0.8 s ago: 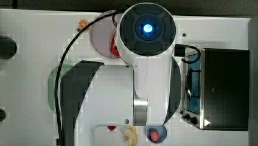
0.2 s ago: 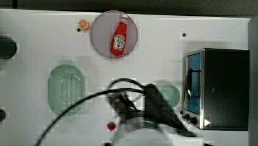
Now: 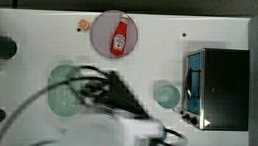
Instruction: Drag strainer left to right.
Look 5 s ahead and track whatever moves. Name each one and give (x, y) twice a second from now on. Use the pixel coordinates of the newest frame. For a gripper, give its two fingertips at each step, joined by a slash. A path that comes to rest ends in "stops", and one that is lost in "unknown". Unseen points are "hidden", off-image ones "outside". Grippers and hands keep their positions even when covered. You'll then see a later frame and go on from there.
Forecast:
green oval strainer: (67, 90) (67, 90) (67, 90) (67, 90) (67, 90) (67, 90) (68, 90) (79, 89) (91, 88) (103, 88) (117, 89)
gripper: (119, 113)/(97, 86) (50, 108)/(36, 88) (46, 112)/(41, 92) (57, 97)/(57, 80) (74, 99)/(75, 83) (72, 95)/(73, 79) (77, 94)/(78, 78) (91, 94)/(92, 77) (105, 94)/(105, 78) (116, 92)/(116, 76) (131, 94)/(132, 78)

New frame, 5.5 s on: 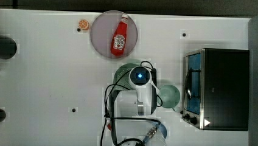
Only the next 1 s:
green oval strainer: (131, 89) (139, 90) (142, 90)
gripper: (141, 95)/(141, 80) (151, 96)/(151, 80) (157, 96)/(152, 79)

